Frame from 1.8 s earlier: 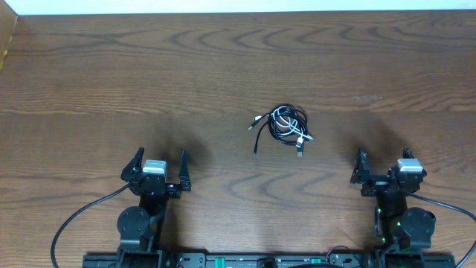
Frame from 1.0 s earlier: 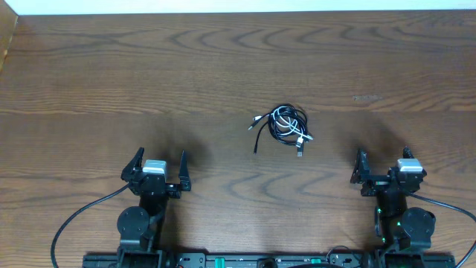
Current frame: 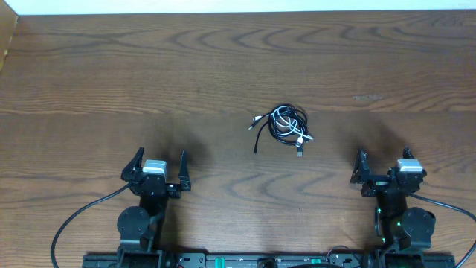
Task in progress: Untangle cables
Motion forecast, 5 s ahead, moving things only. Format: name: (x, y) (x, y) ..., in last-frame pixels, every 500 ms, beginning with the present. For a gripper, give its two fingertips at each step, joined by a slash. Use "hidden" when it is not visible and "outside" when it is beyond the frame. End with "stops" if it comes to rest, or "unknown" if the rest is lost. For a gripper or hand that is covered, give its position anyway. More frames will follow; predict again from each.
robot's left gripper: (145, 150)/(184, 153) (145, 150)/(184, 153) (145, 150)/(184, 153) (145, 150)/(184, 153) (145, 150)/(184, 153) (147, 152)/(184, 152) (148, 158)/(184, 154) (157, 171)/(192, 163) stops

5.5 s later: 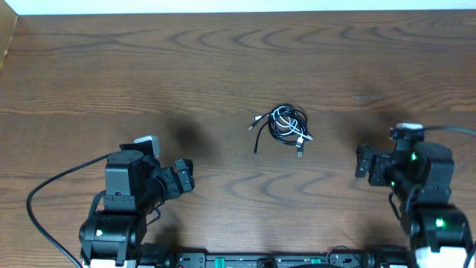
robot's left gripper: (156, 172)/(191, 163) (154, 169)/(189, 160) (150, 145)/(186, 136) (193, 104)/(231, 109) (238, 82)/(271, 95) (245, 92)/(276, 104) (246, 90)/(277, 103) (248, 87)/(280, 100) (264, 103)/(293, 117) (274, 116)/(293, 126) (270, 117)/(291, 128)
robot's right gripper: (358, 148)/(399, 150) (353, 141)/(393, 140) (344, 142)/(382, 139) stops

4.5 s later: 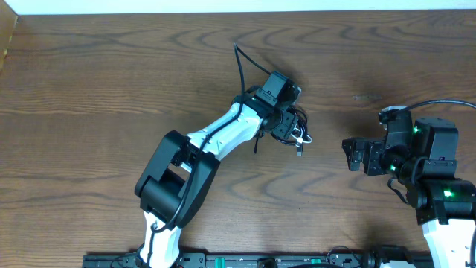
black cable: (284, 126) (285, 127) (288, 135) (289, 135) (294, 137) (304, 160) (307, 170) (307, 170) (304, 170) (300, 166) (297, 160)
white cable: (292, 129) (292, 131) (294, 140) (295, 139) (299, 140) (306, 161) (308, 170) (307, 170) (306, 168) (305, 163) (305, 158)
robot's left gripper: (274, 116)/(293, 126) (270, 117)/(291, 128) (280, 133)/(283, 134) (279, 138)/(280, 139) (292, 131)/(293, 131) (288, 137)/(308, 149) (275, 132)/(299, 147) (290, 139)/(312, 155) (294, 152)/(300, 155) (295, 149)/(296, 149) (290, 143)/(291, 144)
robot's right gripper: (344, 142)/(382, 139) (344, 143)/(382, 140) (344, 143)/(382, 140) (341, 143)/(378, 140) (328, 147)/(360, 140) (327, 149)/(358, 142) (328, 150)/(360, 144) (329, 150)/(361, 145) (329, 150)/(361, 145) (332, 150)/(366, 146) (331, 144)/(365, 138)

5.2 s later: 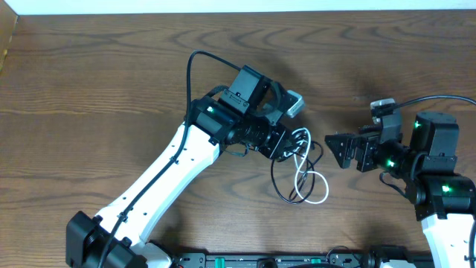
black cable: (297, 165) (305, 164) (311, 166) (306, 167) (250, 162) (265, 174) (290, 187) (277, 192) (270, 192) (272, 191) (276, 190)
white cable: (306, 163) (316, 165) (326, 167) (318, 158) (274, 145) (295, 154) (319, 169) (308, 178) (302, 178) (307, 178) (310, 176)
robot's left gripper: (295, 145)/(296, 146) (305, 145)/(306, 145) (314, 148)/(315, 148) (282, 144)/(283, 145) (258, 134)/(259, 134) (300, 141)/(301, 141) (320, 161)/(321, 162) (319, 161)/(320, 162) (303, 155)/(304, 156) (312, 165)/(313, 166) (317, 162)/(318, 163)
robot's right gripper: (326, 138)/(357, 132) (324, 134)/(338, 144) (329, 142)/(331, 145) (353, 156)/(353, 156) (382, 159)/(386, 162) (339, 135)/(356, 144) (327, 134)/(343, 139) (322, 148)/(341, 141) (318, 155)/(339, 142) (317, 157)/(337, 143) (316, 160)/(329, 145)

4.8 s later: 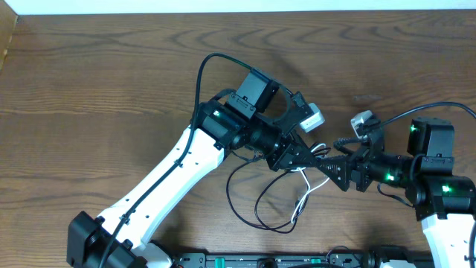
black cable: (274, 191) (278, 190) (280, 188) (286, 182) (298, 170) (288, 173) (283, 174) (283, 174) (283, 174) (283, 174) (278, 172)
white cable: (309, 178) (312, 175) (313, 180) (318, 183) (321, 176) (307, 177) (300, 177) (300, 177) (300, 177) (300, 177) (292, 177)
robot's left gripper: (316, 163)/(317, 164) (322, 169)/(322, 170) (318, 167)/(319, 169) (297, 153)/(305, 163) (287, 144)/(302, 160) (288, 125)/(309, 146) (277, 125)/(302, 147) (254, 147)/(287, 159) (218, 144)/(255, 140) stops
robot's right gripper: (315, 162)/(333, 146) (320, 153)/(325, 147) (323, 149)/(323, 149) (338, 144)/(338, 144) (334, 143)/(334, 143) (320, 142)/(320, 142) (323, 146)/(326, 144) (339, 159)/(351, 161) (328, 176)/(340, 179) (312, 176)/(319, 177) (313, 169)/(313, 169)

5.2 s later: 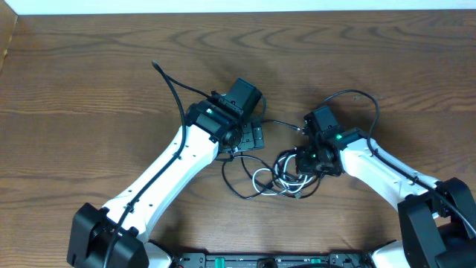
black cable: (274, 170) (266, 155) (271, 151) (269, 145) (262, 148) (259, 151) (261, 152) (278, 162) (283, 162) (306, 170) (306, 170)
white cable: (286, 176) (283, 150) (289, 145) (285, 143) (277, 139) (274, 135) (273, 136) (294, 149) (303, 159) (334, 170) (334, 170)
robot's left gripper: (217, 145)/(254, 139) (246, 144)/(281, 147) (253, 142)/(287, 148) (251, 130)/(282, 136) (258, 127)/(264, 128) (249, 127)/(250, 127) (266, 134)/(268, 134) (287, 146)/(288, 147) (260, 123)/(267, 125) (257, 132)/(265, 134) (258, 145)/(278, 154)
robot's right gripper: (302, 167)/(302, 167) (292, 135)/(292, 135) (291, 132)/(291, 132) (284, 128)/(284, 128) (277, 130)/(277, 130) (336, 145)/(336, 145) (321, 137)/(335, 138) (309, 143)/(316, 141) (312, 148)/(312, 148) (304, 141)/(304, 141) (325, 152)/(333, 152)

